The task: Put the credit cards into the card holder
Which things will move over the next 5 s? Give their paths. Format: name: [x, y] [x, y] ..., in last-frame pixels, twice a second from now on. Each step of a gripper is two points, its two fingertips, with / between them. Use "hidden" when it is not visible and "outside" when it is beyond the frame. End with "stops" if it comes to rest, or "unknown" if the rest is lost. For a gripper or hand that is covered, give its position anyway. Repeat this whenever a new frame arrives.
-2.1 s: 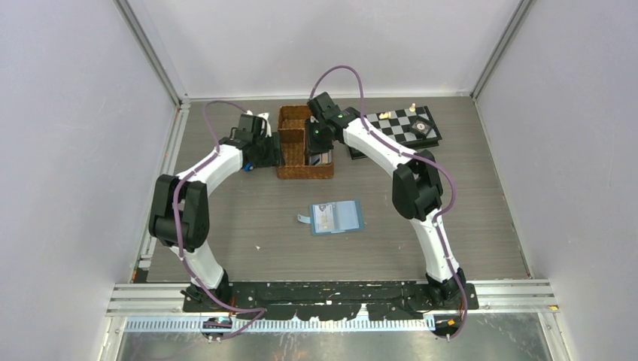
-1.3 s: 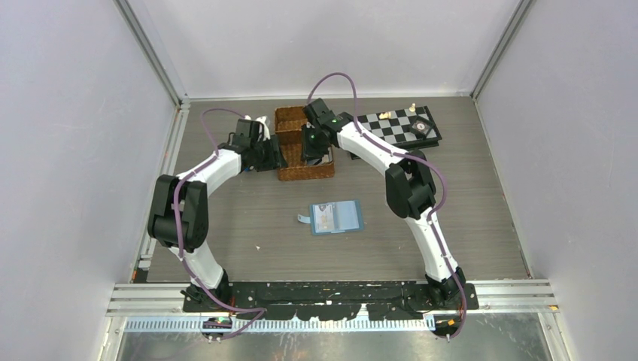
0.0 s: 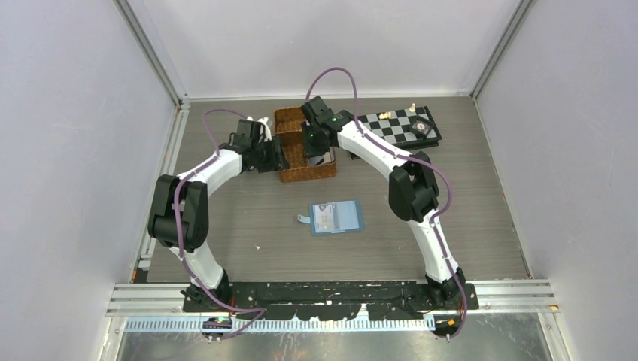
card with black stripe: [321, 158] [321, 158] [321, 158] [321, 158] [321, 158] [321, 158] [321, 158] [321, 158] [321, 157] [322, 162] [324, 172]
white printed card: [321, 158] [321, 158] [321, 158] [321, 158] [321, 158] [321, 158] [321, 158] [321, 158] [321, 157] [323, 162] [325, 172]
robot's left gripper: [278, 169]/[288, 166] [278, 169]/[288, 166] [278, 169]/[288, 167] [278, 169]/[288, 167] [278, 169]/[288, 167] [279, 169]/[288, 167] [279, 169]/[288, 167] [279, 169]/[288, 167] [277, 169]/[289, 166] [270, 161]/[288, 158] [277, 153]/[293, 155]
robot's right gripper: [304, 156]/[307, 156] [306, 155]/[309, 154] [316, 153]/[321, 153] [318, 154]/[324, 154] [319, 155]/[323, 154] [320, 157]/[323, 156] [317, 155]/[319, 155] [313, 158]/[315, 157] [314, 154]/[314, 154] [317, 140]/[318, 140] [328, 162]/[329, 162]

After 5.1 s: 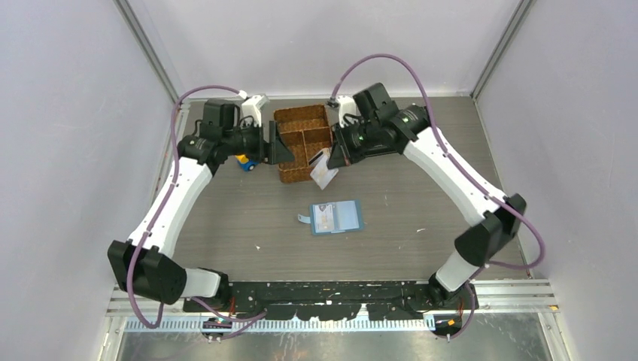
card with black stripe: [324, 173] [324, 200] [327, 208] [319, 181] [310, 153] [306, 144] [308, 143] [308, 139] stops
white printed card: [325, 173] [326, 199] [329, 207] [320, 180] [310, 152] [306, 143] [308, 143] [308, 139] stops
robot's left gripper: [279, 155]/[295, 157] [322, 204]/[324, 213] [325, 211]/[325, 212] [315, 168]/[315, 168] [309, 152]/[309, 152] [306, 149]/[307, 149] [285, 153]/[294, 147] [288, 154]/[295, 149] [291, 147]/[296, 143] stops
robot's right gripper: [329, 166]/[329, 166] [332, 200]/[332, 200] [332, 197]/[336, 192] [330, 153]/[341, 157] [315, 143]/[319, 146] [311, 140]/[311, 140] [314, 136]/[314, 136] [313, 132]/[313, 132] stops

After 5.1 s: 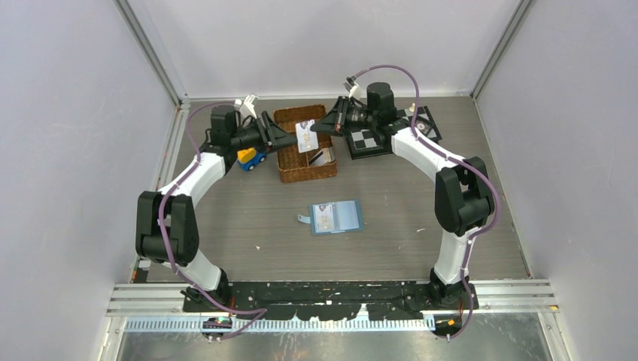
card with black stripe: [307, 136] [306, 135] [305, 132] [304, 129] [304, 130] [295, 137] [286, 144] [280, 151] [278, 157] [278, 158] [291, 170]
white printed card: [307, 136] [306, 135] [305, 131] [305, 128] [307, 128] [316, 134] [325, 139] [333, 144] [335, 150] stops
robot's left gripper: [292, 143]/[297, 139] [292, 143]/[297, 138] [294, 139]/[298, 136] [298, 135]/[301, 132] [300, 131]/[301, 131] [297, 132]/[298, 132] [286, 139]/[286, 139] [275, 155]/[276, 155] [275, 158]/[275, 158] stops
robot's right gripper: [311, 130]/[311, 130] [310, 128]/[310, 128] [310, 125]/[310, 125] [309, 123]/[309, 123] [311, 122]/[311, 122] [317, 119]/[317, 119] [330, 126]/[330, 126] [336, 138]/[336, 138] [338, 144]/[339, 145] [336, 148]/[341, 149] [332, 146]/[345, 149]

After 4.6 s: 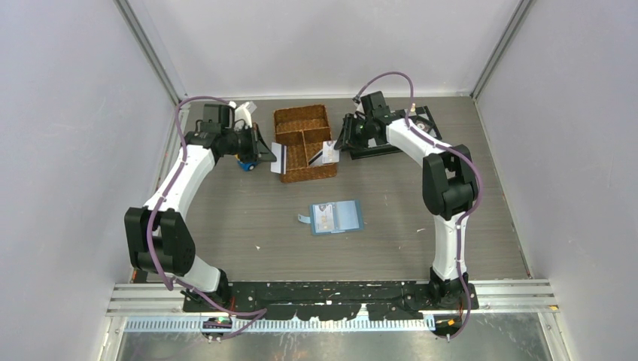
card with black stripe: [278, 159] [296, 175] [318, 202] [330, 215] stops
robot's left gripper: [275, 158]/[276, 158] [285, 166]/[285, 166] [320, 210]/[321, 210] [329, 213]/[329, 213] stops
robot's right gripper: [335, 148]/[341, 150] [334, 143]/[348, 145] [348, 172]/[362, 175] [350, 197]/[363, 201] [347, 200]/[360, 204] [346, 208]/[357, 211] [346, 209]/[357, 212] [346, 210]/[352, 212] stops

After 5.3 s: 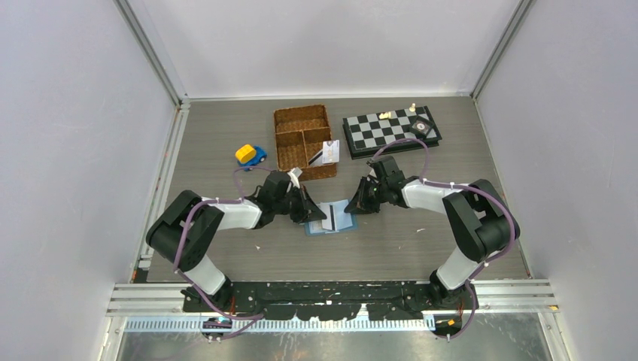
card with black stripe: [328, 217] [327, 217] [328, 215] [330, 215] [330, 215] [331, 215] [333, 215] [336, 216] stops
robot's left gripper: [325, 217]/[326, 216] [323, 217]/[324, 217] [324, 216]/[325, 216] [326, 217]/[326, 216] [325, 217]/[329, 214] [321, 218]/[330, 215] [325, 219]/[334, 216] [329, 220]/[338, 218] [333, 219]/[341, 218] [331, 218]/[343, 218] [307, 210]/[323, 210]

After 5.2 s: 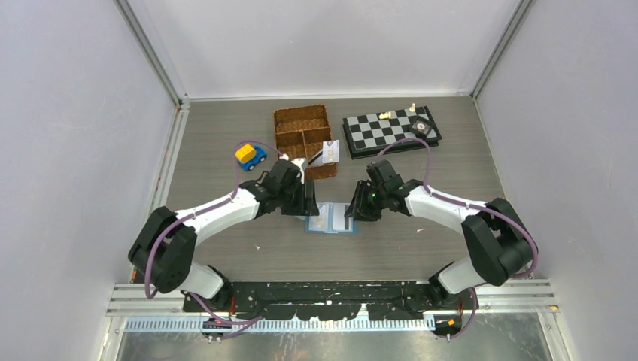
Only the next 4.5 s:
robot's right gripper: [346, 215]/[353, 218] [345, 218]/[351, 220] [345, 220]/[351, 222] [343, 220]/[349, 222] [340, 219]/[346, 221] [341, 218]/[345, 220] [340, 218]/[344, 220] [335, 213]/[338, 214] stops

